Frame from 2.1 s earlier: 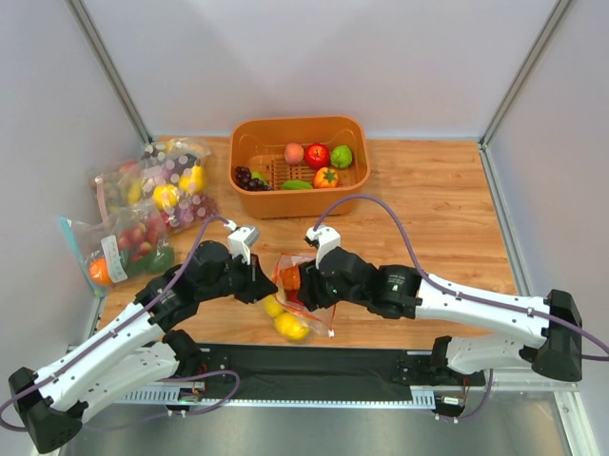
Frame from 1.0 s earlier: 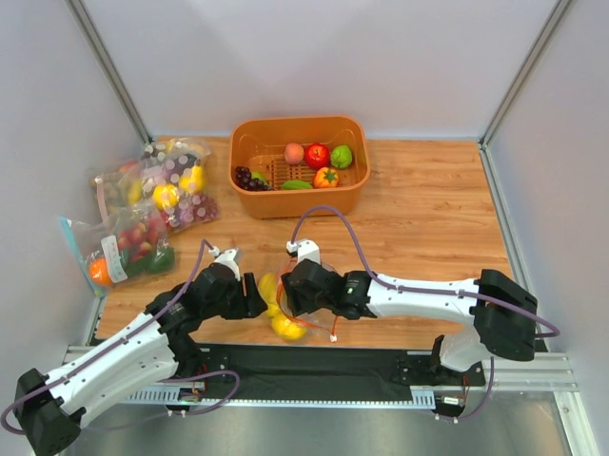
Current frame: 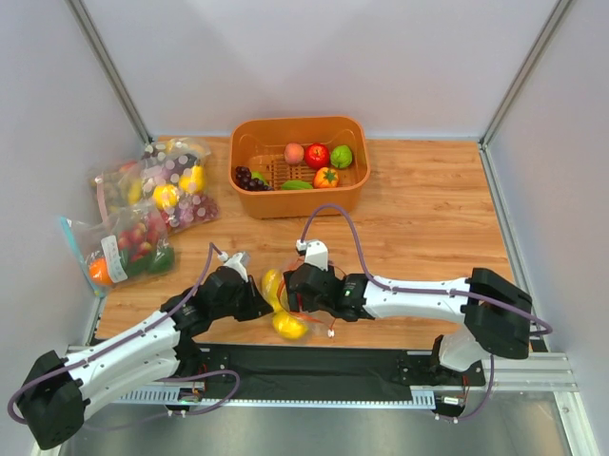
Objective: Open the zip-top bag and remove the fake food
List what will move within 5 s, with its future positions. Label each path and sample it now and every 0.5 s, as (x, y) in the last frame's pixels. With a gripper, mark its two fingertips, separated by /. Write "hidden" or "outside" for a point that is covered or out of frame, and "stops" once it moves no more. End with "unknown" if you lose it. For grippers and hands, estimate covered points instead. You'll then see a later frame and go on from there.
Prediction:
small red toy fruit: (299, 301) hidden hidden hidden (357, 266) (360, 245) hidden (344, 179) hidden hidden hidden
orange toy pumpkin: hidden hidden (295, 278) (308, 284) stops
robot's right gripper: (290, 299)/(315, 292) (295, 299)/(322, 295) (294, 298)/(315, 295) (317, 295)/(338, 292) (342, 290)/(362, 286) (356, 232)/(379, 231) (344, 143)/(366, 144) (334, 152)/(364, 153) (347, 172)/(379, 170) (332, 251)/(351, 243) (306, 294)/(323, 286)

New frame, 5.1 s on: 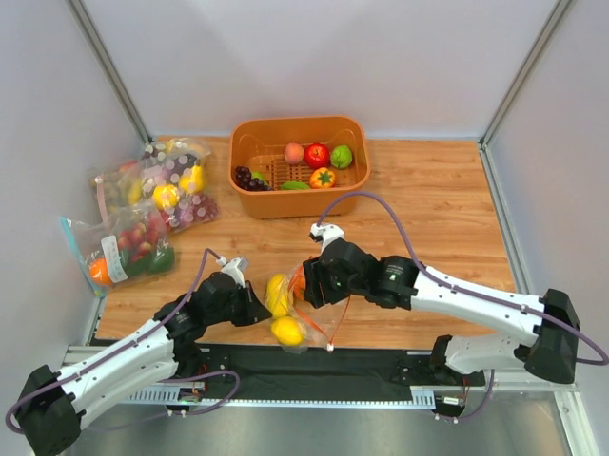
clear zip-top bag with orange zipper: (308, 303) (304, 300) (299, 296) (296, 294) (298, 296) (300, 300) stops
orange toy pumpkin: (306, 286) (303, 287) (298, 286) (294, 282) (300, 281) (315, 286) (329, 291) (353, 267) (367, 212) (353, 165) (329, 168)
robot's right gripper: (305, 296)/(322, 288) (291, 293)/(318, 282) (287, 288)/(316, 277) (284, 281)/(309, 271) (287, 280)/(313, 270) (297, 288)/(322, 277) (316, 298)/(339, 288) (343, 263)/(367, 257) (358, 208)/(382, 210) (340, 152)/(364, 156) (329, 159)/(355, 163)

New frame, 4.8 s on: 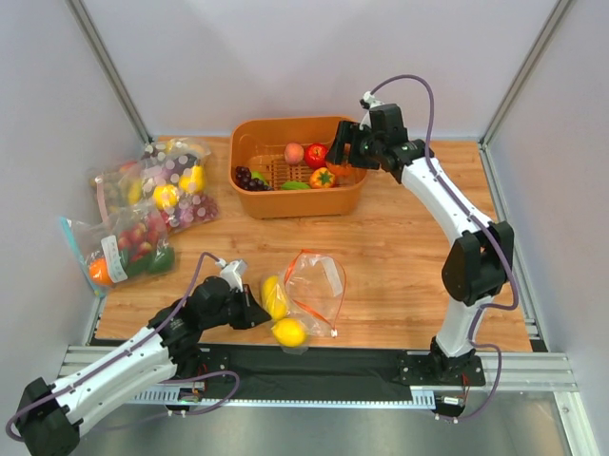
clear zip-top bag with orange zipper: (303, 299) (303, 299) (303, 299) (300, 301) (299, 302) (295, 306) (290, 311) (287, 311) (281, 310) (292, 311) (300, 320)
orange toy pumpkin: (341, 162) (302, 179) (290, 188) stops
oblong yellow toy mango: (275, 297) (275, 297) (275, 297) (273, 298) (273, 298) (274, 300) (273, 302) (271, 302) (267, 303) (275, 300) (287, 306)
robot's right gripper: (330, 157)/(354, 160) (329, 154)/(357, 157) (331, 202)/(360, 199) (318, 269)/(331, 262) (303, 288)/(314, 282) (285, 309)/(297, 302) (270, 326)/(290, 313) (265, 317)/(288, 302) (260, 315)/(280, 300) (273, 310)/(290, 297) (288, 314)/(304, 302)

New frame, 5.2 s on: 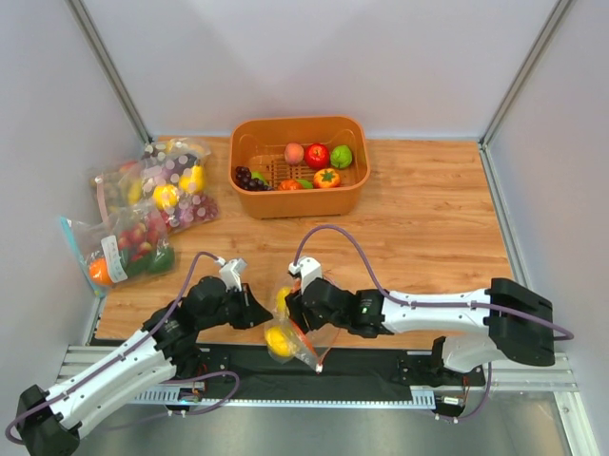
oblong yellow toy mango: (290, 308) (306, 318) (312, 301) (323, 290) (325, 265) (332, 213) (328, 167) (306, 167) (308, 173) stops
yellow toy lemon: (281, 341) (277, 339) (290, 338) (295, 329) (294, 329) stops
orange-red toy bell pepper: (326, 179) (326, 179) (326, 179) (326, 179) (326, 179) (326, 179) (327, 178) (331, 177) (343, 175) stops
robot's right gripper: (291, 320)/(308, 307) (311, 335)/(327, 321) (314, 320)/(329, 308) (321, 309)/(337, 301) (315, 286)/(332, 277) (331, 233)/(349, 230) (319, 163)/(337, 162) (299, 164)/(324, 163) (307, 164)/(336, 161) (324, 216)/(350, 206) (309, 293)/(321, 286)

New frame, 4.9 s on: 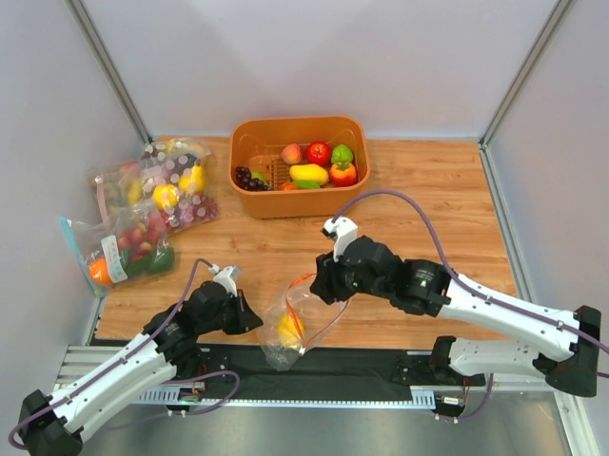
clear zip-top bag with orange zipper: (303, 320) (300, 324) (295, 330) (289, 333) (283, 333) (284, 331) (291, 328) (294, 326) (295, 325) (303, 322) (306, 297)
yellow toy lemon: (290, 330) (290, 330) (289, 333) (287, 336) hidden hidden (295, 313) (322, 290) (363, 235) (341, 167) (308, 177)
robot's left gripper: (261, 321)/(261, 321) (262, 321)/(262, 321) (262, 321)/(262, 321) (262, 321)/(262, 321) (264, 322)/(264, 322) (264, 322)/(264, 322) (263, 321)/(263, 321) (263, 322)/(263, 322) (262, 322)/(262, 322) (266, 305)/(266, 305) (266, 284)/(266, 284)
robot's right gripper: (311, 287)/(323, 280) (305, 320)/(317, 312) (283, 336)/(300, 324) (276, 340)/(300, 325) (269, 338)/(294, 323) (268, 330)/(290, 316) (279, 318)/(302, 303) (302, 318)/(323, 304) (349, 242)/(373, 239) (325, 161)/(348, 161) (296, 156)/(324, 156)

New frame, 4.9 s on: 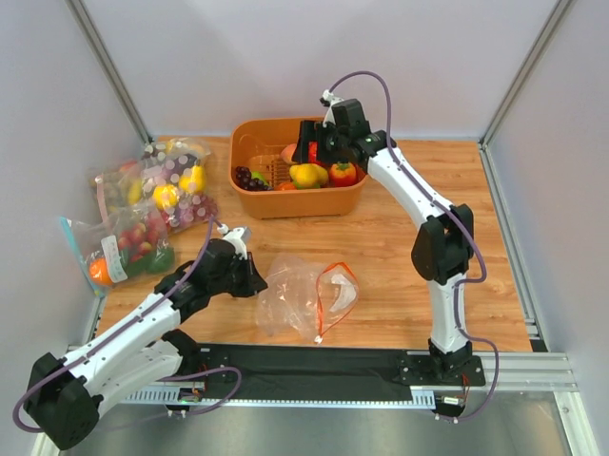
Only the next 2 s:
yellow toy lemon: (306, 177) (325, 177) stops
robot's left gripper: (266, 285)/(266, 285) (267, 277)/(267, 277) (248, 270)/(273, 272) (205, 250)/(238, 251) (171, 263)/(207, 263)
robot's right gripper: (296, 156)/(324, 156) (315, 170)/(345, 168) (371, 235)/(402, 233) (403, 255)/(438, 258) (416, 260)/(452, 265)

